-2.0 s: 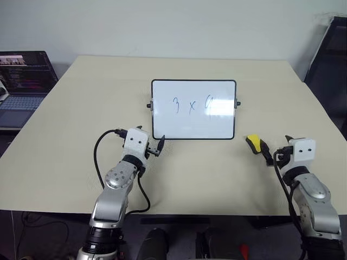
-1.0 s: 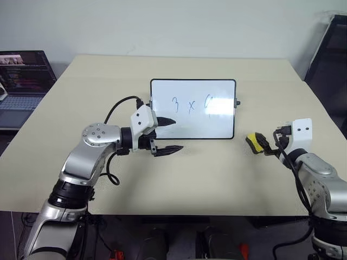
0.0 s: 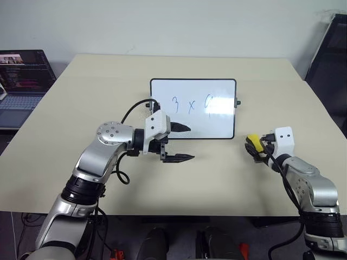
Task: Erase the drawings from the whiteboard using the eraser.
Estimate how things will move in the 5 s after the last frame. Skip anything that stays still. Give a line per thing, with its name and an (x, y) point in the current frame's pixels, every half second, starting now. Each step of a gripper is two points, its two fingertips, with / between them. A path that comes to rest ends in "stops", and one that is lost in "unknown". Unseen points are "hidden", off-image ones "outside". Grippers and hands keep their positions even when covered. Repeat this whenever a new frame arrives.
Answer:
yellow and black eraser: (255, 144) (254, 144) (253, 143) (253, 143) (254, 143) (254, 143) (253, 125) (230, 110) (208, 95) (210, 97) (209, 100)
left gripper: (191, 129)/(195, 157) (191, 129)/(195, 156) (190, 129)/(195, 155) (185, 130)/(190, 155) (182, 130)/(187, 154) (175, 126)/(184, 149) (174, 122)/(184, 144) (172, 118)/(183, 138) (169, 114)/(182, 133) (171, 114)/(184, 134) (173, 115)/(186, 134)
right gripper: (245, 143)/(269, 133) (242, 142)/(267, 132) (239, 140)/(264, 131) (240, 138)/(261, 131) (245, 136)/(257, 132) (246, 136)/(256, 133) (242, 120)/(252, 115) (221, 107)/(230, 101) (199, 95)/(208, 88) (201, 97)/(211, 89) (200, 100)/(210, 92)

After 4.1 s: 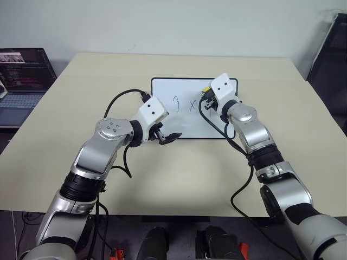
yellow and black eraser: (211, 95) (210, 98) (208, 100) (209, 100) (209, 104) (209, 118) (202, 105) (208, 117) (200, 106) (192, 103) (191, 115)
left gripper: (170, 114)/(182, 133) (171, 114)/(184, 134) (173, 115)/(186, 134) (173, 118)/(186, 138) (174, 120)/(187, 140) (174, 120)/(188, 140) (166, 117)/(182, 134) (149, 114)/(169, 126) (147, 114)/(166, 126) (157, 114)/(173, 129) (163, 113)/(179, 128)
right gripper: (202, 94)/(211, 87) (201, 97)/(210, 90) (200, 100)/(209, 93) (201, 100)/(210, 93) (201, 104)/(210, 96) (201, 118)/(210, 110) (191, 104)/(200, 96) (196, 114)/(204, 107) (188, 103)/(196, 96) (184, 103)/(192, 95) (183, 115)/(191, 107)

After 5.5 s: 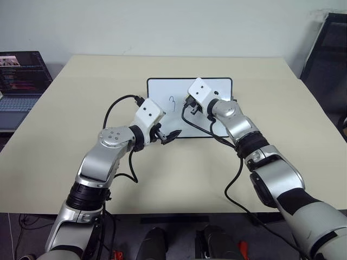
yellow and black eraser: (194, 101) (194, 110) (195, 107) (193, 106) (192, 113) (192, 110) (192, 107) (176, 97) hidden hidden hidden
left gripper: (166, 113)/(182, 130) (168, 115)/(183, 132) (168, 117)/(184, 134) (169, 119)/(185, 135) (164, 118)/(181, 133) (153, 115)/(171, 128) (142, 113)/(162, 122) (146, 113)/(165, 123) (146, 113)/(165, 123) (143, 111)/(162, 122) (143, 111)/(162, 122)
right gripper: (185, 101)/(194, 93) (186, 110)/(195, 102) (187, 107)/(196, 99) (185, 106)/(193, 98) (183, 113)/(191, 105) (182, 110)/(190, 101) (182, 106)/(189, 98) (166, 97)/(175, 89) (167, 98)/(175, 89) (165, 99)/(173, 90) (164, 102)/(172, 94)

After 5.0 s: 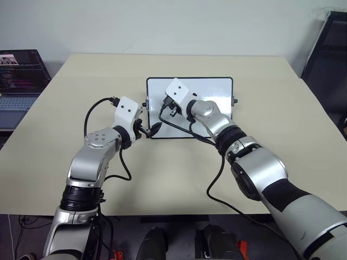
right gripper: (164, 102)/(172, 94) (164, 105)/(172, 96) (164, 109)/(172, 100) (165, 111)/(173, 102) (165, 113)/(172, 103) (164, 114)/(171, 105) (157, 101)/(164, 92) (158, 102)/(165, 93) (159, 115)/(165, 105) (164, 110)/(171, 101) (172, 113)/(179, 103)

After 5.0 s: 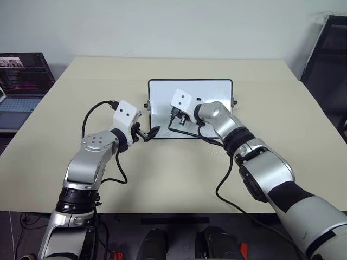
yellow and black eraser: hidden (203, 112) (191, 113) (169, 109) hidden hidden (221, 119) (249, 139) (252, 140) (250, 141) (253, 142)
left gripper: (142, 114)/(160, 126) (152, 120)/(169, 134) (151, 121)/(168, 135) (147, 119)/(165, 133) (150, 118)/(168, 131) (157, 116)/(173, 131) (178, 118)/(191, 137) (208, 127)/(214, 151) (213, 127)/(219, 152) (182, 125)/(195, 145) (123, 139)/(150, 141)
right gripper: (172, 113)/(179, 103) (192, 112)/(200, 103) (181, 113)/(188, 104) (159, 110)/(166, 101) (170, 115)/(177, 106) (187, 113)/(194, 105) (212, 117)/(221, 111) (242, 132)/(254, 130) (245, 133)/(259, 132) (237, 115)/(263, 113) (250, 148)/(277, 142)

